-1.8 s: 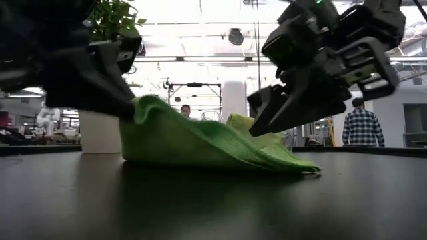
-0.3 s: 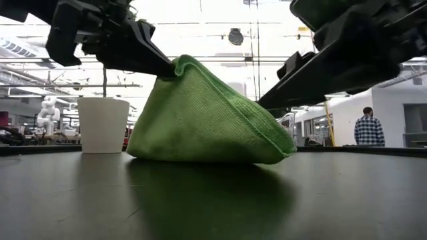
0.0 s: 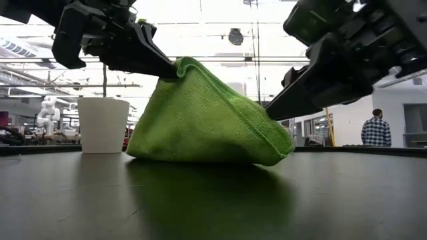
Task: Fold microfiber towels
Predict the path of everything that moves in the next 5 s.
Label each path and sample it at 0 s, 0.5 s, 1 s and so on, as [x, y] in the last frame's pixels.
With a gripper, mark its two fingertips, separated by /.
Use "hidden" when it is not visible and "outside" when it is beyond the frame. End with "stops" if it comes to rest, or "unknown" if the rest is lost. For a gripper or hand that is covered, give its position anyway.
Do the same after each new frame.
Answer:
green microfiber towel: [203, 120] [204, 121] [200, 115] [197, 112] [202, 105] [204, 113] [203, 124] [200, 132] [191, 140] [197, 144] [195, 151]
left gripper: [179, 77]/[178, 69] [183, 79]/[183, 71] [182, 68]/[182, 62] [171, 68]/[171, 61] [155, 66]/[154, 59] [155, 73]/[155, 66] [155, 98]/[156, 93] [154, 111]/[155, 107] [139, 128]/[140, 124] [129, 144]/[133, 140] [129, 140]/[135, 138]
right gripper: [271, 119]/[265, 110] [277, 123]/[269, 113] [254, 146]/[252, 138] [241, 133]/[239, 126] [265, 85]/[262, 79] [264, 95]/[261, 90] [252, 94]/[248, 90] [242, 106]/[239, 102] [225, 121]/[222, 118] [233, 126]/[229, 122] [221, 122]/[218, 119]

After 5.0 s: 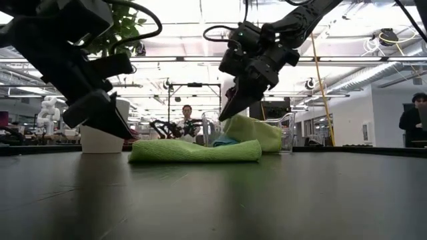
green microfiber towel: [195, 151] [195, 151] [195, 151] [195, 151] [195, 151] [195, 151] [194, 150] [192, 149] [190, 148] [188, 149] [182, 149]
left gripper: [129, 140]/[134, 138] [137, 141]/[141, 139] [159, 132]/[161, 130] [159, 132]/[162, 129] [159, 130]/[162, 124] [158, 129]/[154, 132] [159, 130]/[151, 138] [162, 131]/[156, 134] [166, 132]/[162, 131] [153, 132]/[150, 130] [150, 130]/[147, 128]
right gripper: [222, 121]/[219, 119] [208, 125]/[205, 121] [212, 149]/[208, 147] [215, 150]/[211, 148] [217, 151]/[213, 148] [217, 151]/[213, 148] [216, 151]/[212, 148] [215, 151]/[212, 148] [214, 151]/[211, 149] [214, 151]/[210, 148] [208, 142]/[204, 138]

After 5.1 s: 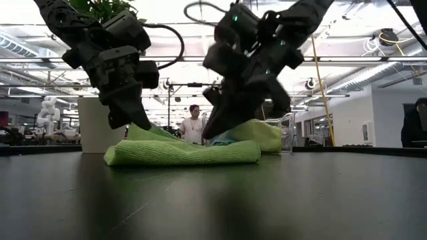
green microfiber towel: [180, 149] [176, 141] [172, 139] [174, 147] [176, 151] [178, 153] [181, 153] [180, 153] [179, 153] [183, 153] [188, 154]
left gripper: [149, 130]/[147, 127] [155, 104]/[151, 101] [145, 94]/[141, 92] [129, 120]/[125, 118] [118, 131]/[114, 130] [112, 138]/[107, 140] [112, 118]/[114, 112] [133, 97]/[136, 91] [159, 77]/[162, 74] [165, 98]/[168, 96] [166, 129]/[169, 127]
right gripper: [206, 139]/[202, 135] [197, 138]/[193, 134] [207, 154]/[202, 150] [207, 153]/[202, 149] [207, 152]/[203, 148] [210, 152]/[205, 149] [213, 153]/[209, 149] [212, 126]/[208, 123] [209, 92]/[205, 89] [226, 94]/[222, 91] [247, 106]/[243, 102]

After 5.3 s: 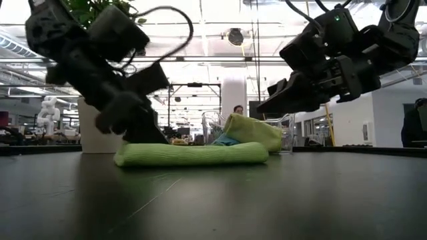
left gripper: [167, 148]/[170, 145] [156, 149]/[160, 146] [145, 151]/[151, 147] [145, 151]/[151, 147] [146, 151]/[152, 147] [144, 139]/[149, 136] [142, 120]/[146, 116] [135, 103]/[140, 98] [116, 132]/[129, 123] [102, 155]/[121, 143] [109, 155]/[127, 144]
right gripper: [260, 113]/[256, 109] [252, 131]/[247, 127] [243, 149]/[238, 145] [252, 152]/[246, 146] [249, 151]/[244, 146] [249, 146]/[244, 141] [255, 137]/[250, 132] [262, 127]/[256, 123] [272, 130]/[257, 125] [278, 134]/[256, 128] [271, 144]/[251, 135]

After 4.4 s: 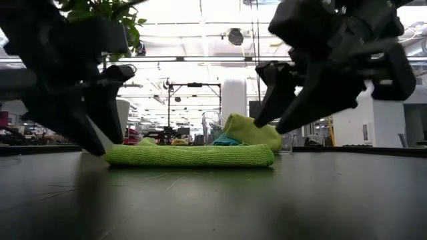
green microfiber towel: [188, 155] [191, 155] [193, 155] [196, 155] [195, 155] [195, 155] [200, 139] [206, 120] [220, 136] [225, 138] [228, 131]
left gripper: [101, 155]/[119, 143] [107, 155]/[126, 144] [114, 155]/[132, 145] [123, 163]/[139, 151] [133, 167]/[144, 153] [135, 167]/[142, 157] [136, 132]/[142, 124] [137, 88]/[142, 81] [161, 123]/[165, 118] [172, 129]/[176, 125] [165, 118]/[170, 113]
right gripper: [280, 132]/[257, 126] [273, 142]/[252, 134] [266, 151]/[247, 141] [262, 159]/[245, 146] [255, 164]/[242, 149] [252, 165]/[248, 154] [263, 137]/[261, 128] [278, 101]/[274, 94] [278, 122]/[274, 117] [273, 124]/[269, 119] [285, 111]/[281, 105]

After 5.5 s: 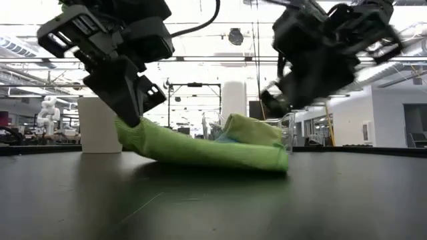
green microfiber towel: [200, 151] [206, 144] [211, 137] [214, 136] [211, 141] [209, 146] [204, 148] [200, 151] stops
left gripper: [133, 127]/[139, 121] [149, 122]/[151, 117] [165, 117]/[163, 113] [172, 119]/[169, 116] [168, 132]/[168, 128] [165, 142]/[168, 139] [165, 143]/[168, 139] [165, 143]/[168, 139] [174, 126]/[177, 124] [170, 126]/[174, 123] [160, 141]/[163, 139]
right gripper: [294, 108]/[280, 116] [286, 123]/[276, 126] [279, 138]/[271, 135] [273, 146]/[267, 140] [270, 143]/[264, 138] [265, 142]/[261, 137] [257, 145]/[252, 141] [248, 147]/[244, 145] [250, 150]/[245, 146] stops

